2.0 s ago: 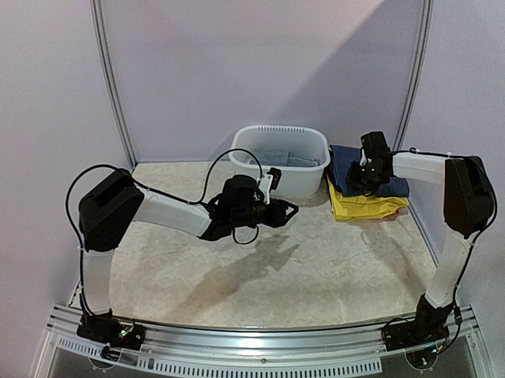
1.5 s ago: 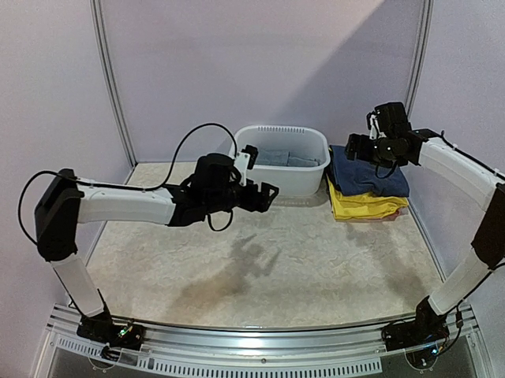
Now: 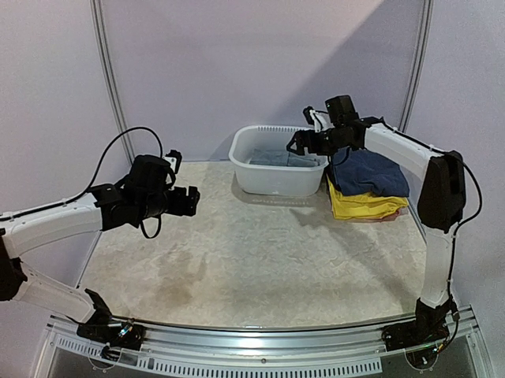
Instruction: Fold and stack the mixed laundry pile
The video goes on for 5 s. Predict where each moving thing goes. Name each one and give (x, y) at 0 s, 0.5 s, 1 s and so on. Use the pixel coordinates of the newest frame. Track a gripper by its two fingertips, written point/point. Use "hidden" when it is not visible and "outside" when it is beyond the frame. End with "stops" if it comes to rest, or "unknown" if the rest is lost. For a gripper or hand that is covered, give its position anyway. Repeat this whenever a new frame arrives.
white laundry basket: (279, 161) (279, 161) (276, 163) (275, 173) (269, 191) (257, 213) stops
grey button-up shirt: (282, 166) (282, 166) (278, 168) (277, 177) (272, 196) (263, 220) (263, 221) (263, 221) (258, 218) (242, 184) (247, 163)
robot's left gripper: (169, 192)/(199, 196) (179, 195)/(207, 200) (183, 198)/(209, 204) (178, 182)/(206, 187) (209, 152)/(233, 160) (220, 190)/(240, 200) (224, 209)/(244, 220) (234, 219)/(244, 224) (240, 209)/(241, 209) (228, 164)/(229, 164) (223, 144)/(224, 144)
robot's right gripper: (287, 148)/(308, 149) (278, 171)/(294, 160) (276, 177)/(281, 170) (266, 186)/(269, 181) (258, 220)/(260, 214) (250, 253)/(258, 228) (264, 249)/(280, 216) (289, 208)/(318, 183) (323, 185)/(355, 181) (312, 206)/(341, 207) (298, 206)/(321, 208)

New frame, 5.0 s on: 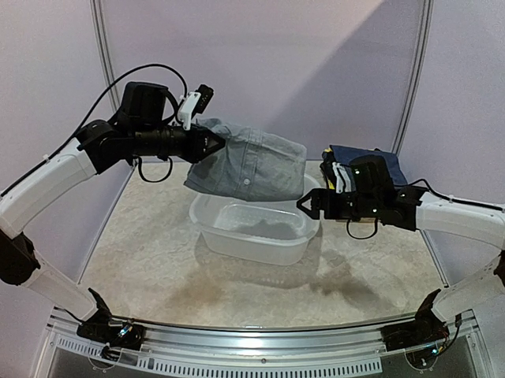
white laundry basket: (256, 214) (256, 214) (256, 214) (256, 214) (256, 214) (256, 214) (256, 214) (259, 214) (241, 210) (190, 196) (163, 190)
grey button-up shirt: (248, 161) (253, 155) (245, 147) (247, 142) (251, 142) (243, 158) (306, 123) (322, 120) (321, 121) (294, 126) (314, 157)
robot's left gripper: (223, 143)/(224, 143) (226, 134)/(227, 134) (217, 117)/(217, 116) (222, 116)/(222, 116) (226, 118)/(226, 117) (213, 138)/(218, 120) (178, 157)/(206, 153) (203, 194)/(215, 196) (193, 194)/(195, 194) (132, 200)/(134, 199) (110, 201)/(112, 200)
robot's right gripper: (298, 205)/(320, 206) (295, 195)/(308, 189) (284, 197)/(300, 179) (244, 189)/(262, 174) (248, 164)/(262, 165) (269, 156)/(270, 156) (332, 20)/(333, 20) (339, 23)/(340, 23) (356, 14)/(357, 14) (304, 39)/(305, 39) (336, 61)/(337, 61)

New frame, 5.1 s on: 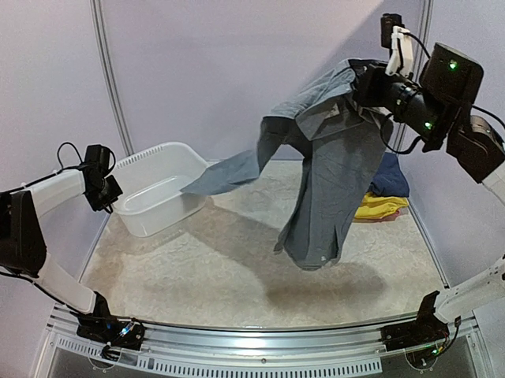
white laundry basket: (159, 189) (151, 184) (138, 180) stops
grey button-up shirt: (317, 161) (341, 172) (350, 196) (342, 200) (327, 189) (241, 150) (256, 193) (293, 236) stops
robot's left gripper: (108, 200)/(110, 199) (108, 195)/(109, 193) (108, 198)/(109, 195) (108, 206)/(114, 179) (91, 202)/(102, 174) (77, 200)/(92, 175) (103, 182)/(128, 168) (168, 205)/(192, 209) (235, 235)/(248, 245) (243, 250)/(253, 259) (243, 251)/(243, 251)
robot's right gripper: (346, 64)/(347, 64) (382, 88)/(383, 88) (376, 112)/(377, 113) (358, 125)/(359, 126) (322, 100)/(323, 100) (233, 36)/(234, 36) (340, 175)/(359, 183) (333, 163)/(361, 172) (309, 187)/(338, 186) (310, 193)/(339, 191) (310, 195)/(338, 192)

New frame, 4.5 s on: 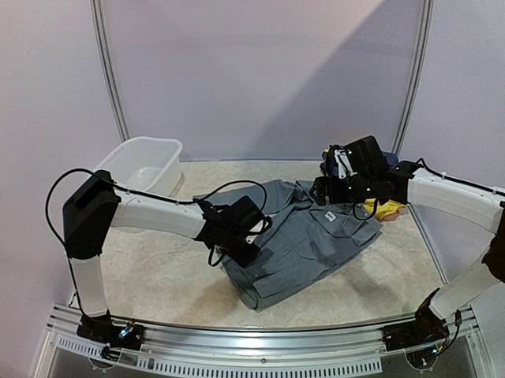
grey button-up shirt: (295, 239) (293, 237) (284, 237) (276, 237) stops
robot's left gripper: (245, 250)/(254, 259) (243, 250)/(243, 250) (219, 214)/(219, 214) (195, 210)/(212, 216) (197, 210)/(219, 220) (224, 265)/(241, 278) (233, 276)/(237, 279) (224, 273)/(230, 277) (196, 260)/(211, 268) (185, 256)/(202, 263) (185, 256)/(202, 263)
robot's right gripper: (310, 194)/(339, 191) (310, 195)/(338, 192) (310, 199)/(339, 196) (309, 200)/(337, 198) (308, 196)/(337, 195) (311, 203)/(339, 202) (302, 218)/(330, 215) (264, 279)/(288, 264) (245, 282)/(269, 268) (225, 286)/(248, 271) (239, 286)/(251, 278)

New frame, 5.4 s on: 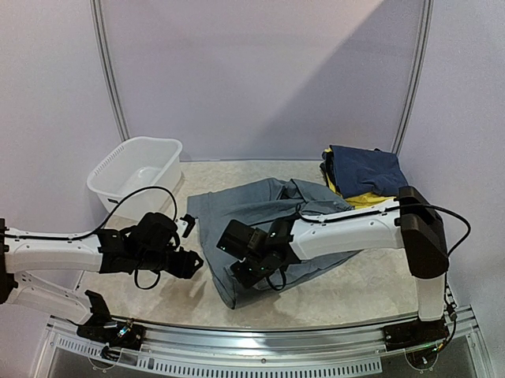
grey button-up shirt: (275, 236) (278, 237) (297, 231) (306, 231) (304, 232) stops
robot's left gripper: (186, 256)/(202, 263) (210, 262)/(225, 270) (234, 266)/(249, 276) (246, 274)/(248, 275) (235, 270)/(244, 276) (236, 277)/(241, 281) (240, 276)/(240, 276) (237, 275)/(240, 277) (233, 275)/(241, 280) (234, 279)/(240, 283) (239, 283)/(240, 284)
robot's right gripper: (246, 274)/(246, 273) (308, 198)/(308, 197) (413, 158)/(414, 158) (444, 150)/(445, 151) (433, 145)/(434, 145) (431, 145)/(432, 145) (429, 145)/(430, 145) (425, 145)/(426, 145) (423, 145)/(424, 146) stops

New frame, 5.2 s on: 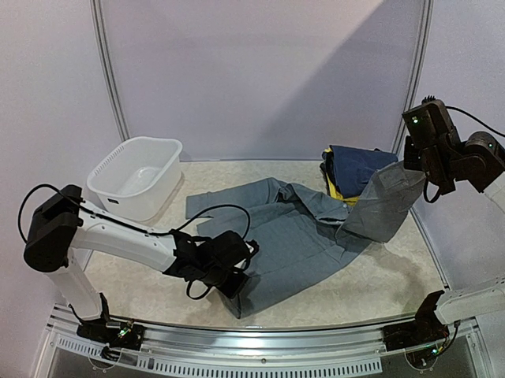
grey button-up shirt: (303, 234) (304, 235) (304, 235) (303, 235) (303, 235) (303, 235) (302, 235) (297, 236) (290, 243) (282, 253) (275, 261)
robot's left gripper: (241, 283)/(241, 283) (244, 280)/(244, 280) (246, 288)/(248, 289) (234, 277)/(248, 290) (240, 286)/(252, 297) (246, 288)/(255, 296) (248, 286)/(248, 286) (227, 292)/(227, 292) (179, 288)/(179, 288) (187, 334)/(187, 335) (187, 350)/(188, 354)
robot's right gripper: (421, 146)/(422, 146) (421, 146)/(422, 146) (420, 145)/(421, 145) (418, 145)/(419, 145) (416, 146)/(417, 146) (417, 146)/(418, 146) (418, 145)/(419, 145) (434, 147)/(435, 147) (452, 166)/(454, 166) (479, 193)/(493, 206) (352, 193)/(369, 195)

